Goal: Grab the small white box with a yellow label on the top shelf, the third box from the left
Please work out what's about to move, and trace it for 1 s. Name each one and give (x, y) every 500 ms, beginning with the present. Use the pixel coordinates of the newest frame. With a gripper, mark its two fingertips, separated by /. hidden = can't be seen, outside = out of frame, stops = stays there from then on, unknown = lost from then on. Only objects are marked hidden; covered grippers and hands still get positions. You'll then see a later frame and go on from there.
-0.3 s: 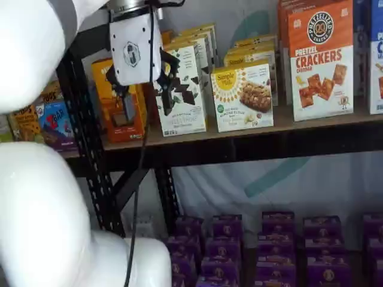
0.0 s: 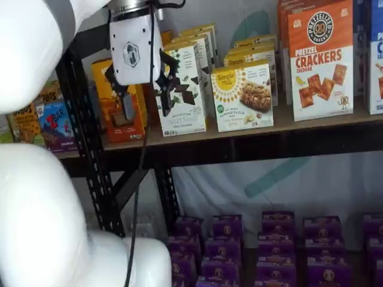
gripper: (131, 116)/(165, 114) (143, 112)/(177, 107) (176, 90)/(209, 83)

